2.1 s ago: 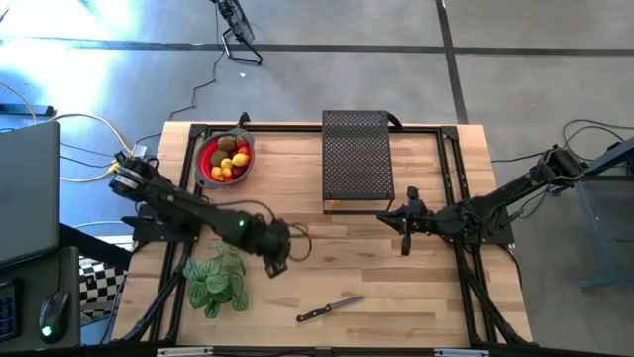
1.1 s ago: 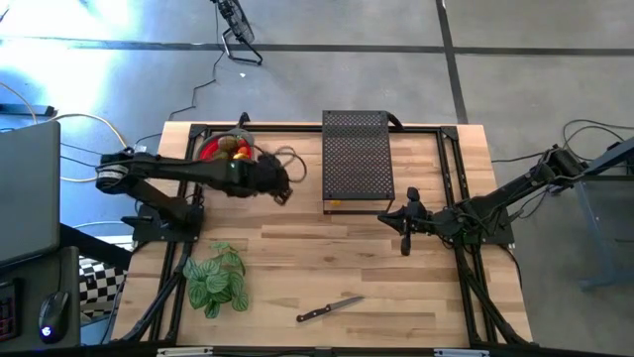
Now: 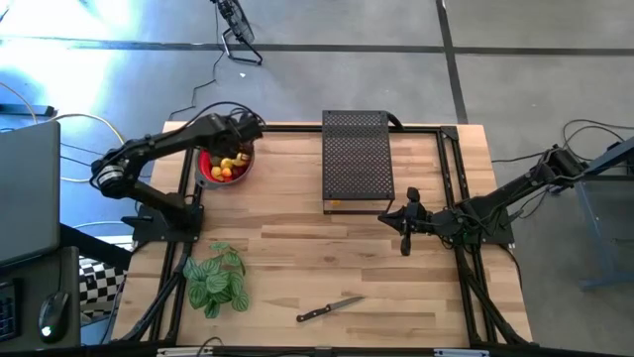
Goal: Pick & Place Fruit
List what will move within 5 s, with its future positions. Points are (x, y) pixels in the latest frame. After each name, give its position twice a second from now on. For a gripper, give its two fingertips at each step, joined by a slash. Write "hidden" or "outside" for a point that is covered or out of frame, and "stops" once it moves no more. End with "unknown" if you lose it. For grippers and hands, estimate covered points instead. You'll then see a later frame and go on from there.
robot's left gripper: (217, 146)/(226, 148) (215, 156)/(223, 158) (219, 161)/(227, 163) (219, 160)/(227, 163) (214, 159)/(229, 164) (231, 154)/(247, 157) (247, 166)/(260, 177) (277, 188)/(290, 197) (264, 196)/(276, 208) (239, 181)/(250, 194) (235, 174)/(247, 187)
robot's right gripper: (378, 218)/(378, 218) (378, 218)/(378, 218) (378, 218)/(378, 218) (378, 218)/(378, 218) (378, 218)/(378, 218) (377, 218)/(377, 217) (377, 218)/(377, 217) (377, 216)/(377, 216) (379, 207)/(379, 207) stops

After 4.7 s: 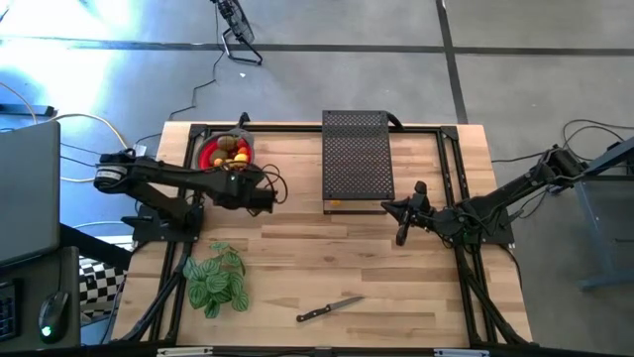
red and grey colander of fruit: (225, 159) (225, 159) (225, 159) (225, 159) (225, 159) (225, 160) (226, 162) (236, 169) (253, 187) (266, 204) (275, 218)
robot's left gripper: (238, 177)/(250, 189) (234, 173)/(246, 184) (243, 171)/(255, 184) (234, 175)/(246, 186) (234, 174)/(243, 183) (245, 178)/(247, 180) (247, 185)/(248, 186) (257, 188)/(257, 189) (267, 210)/(267, 211) (282, 236)/(283, 237) (290, 247)/(290, 248)

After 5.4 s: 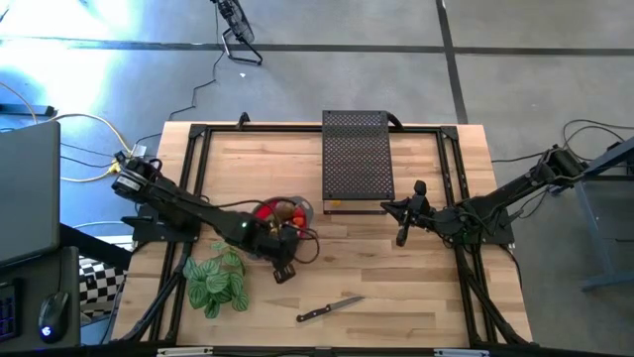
red and grey colander of fruit: (278, 227) (281, 240) (282, 245) stops
robot's left gripper: (289, 260)/(290, 261) (292, 275)/(292, 276) (295, 273)/(298, 286) (303, 258)/(304, 268) (285, 247)/(285, 247) (288, 239)/(289, 239) (291, 223)/(291, 224) (291, 223)/(291, 224) (266, 212)/(267, 213) (261, 210)/(262, 210) (264, 197)/(265, 197)
robot's right gripper: (380, 204)/(380, 204) (380, 204)/(380, 204) (380, 204)/(380, 204) (376, 217)/(376, 217) (376, 220)/(376, 220) (376, 221)/(376, 221) (373, 220)/(373, 220) (348, 244)/(348, 244) (338, 252)/(338, 252) (340, 241)/(340, 241) (343, 217)/(343, 216)

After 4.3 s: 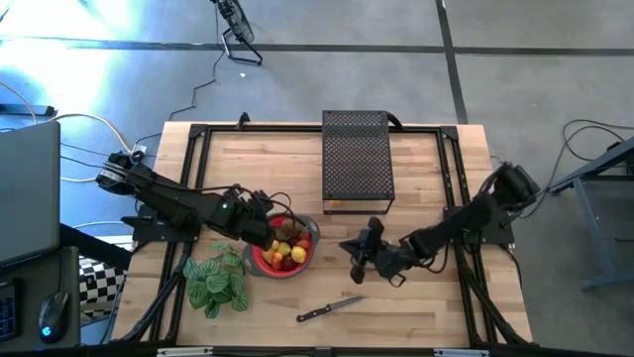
robot's left gripper: (262, 211)/(262, 211) (263, 202)/(264, 202) (263, 203)/(263, 204) (264, 191)/(264, 191) stops
robot's right gripper: (339, 244)/(339, 244) (343, 225)/(343, 225) (345, 214)/(345, 214) (337, 206)/(337, 206) (338, 198)/(338, 198) (346, 203)/(346, 203) (339, 199)/(339, 199) (332, 199)/(332, 199) (336, 198)/(336, 198) (347, 205)/(347, 205) (359, 206)/(359, 206)

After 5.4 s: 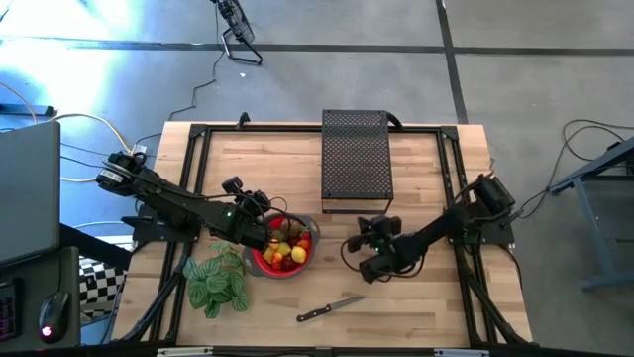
black perforated metal rack: (357, 160) (357, 160) (364, 163) (371, 165) stops
robot's left gripper: (260, 191)/(260, 192) (260, 191)/(260, 192) (260, 191)/(260, 192) (260, 191)/(260, 192) (261, 192)/(262, 193) (270, 188)/(270, 188) (304, 184)/(304, 184) (314, 180)/(314, 180) (325, 178)/(325, 178) (330, 184)/(330, 184) (328, 180)/(332, 187)
robot's right gripper: (357, 217)/(357, 217) (376, 206)/(376, 206) (395, 200)/(395, 200) (415, 195)/(415, 195) (409, 204)/(409, 204) (389, 224)/(389, 224) (376, 243)/(376, 243) (382, 247)/(382, 247) (408, 226)/(408, 226) stops

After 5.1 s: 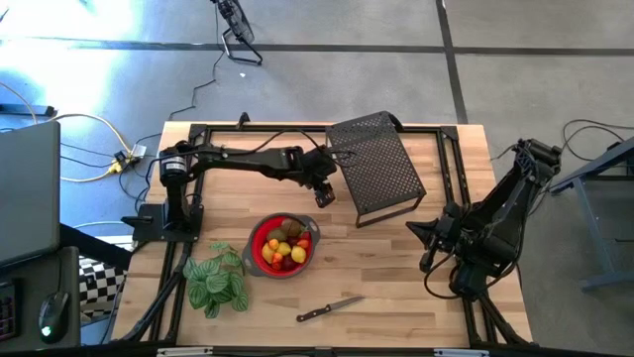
robot's left gripper: (328, 179)/(333, 189) (327, 179)/(335, 193) (323, 188)/(331, 202) (323, 189)/(331, 203) (324, 191)/(330, 202) (325, 193)/(329, 200) (326, 193)/(330, 199) (325, 187)/(328, 194) (307, 188)/(309, 196) (297, 215)/(295, 224) (285, 249)/(282, 257)

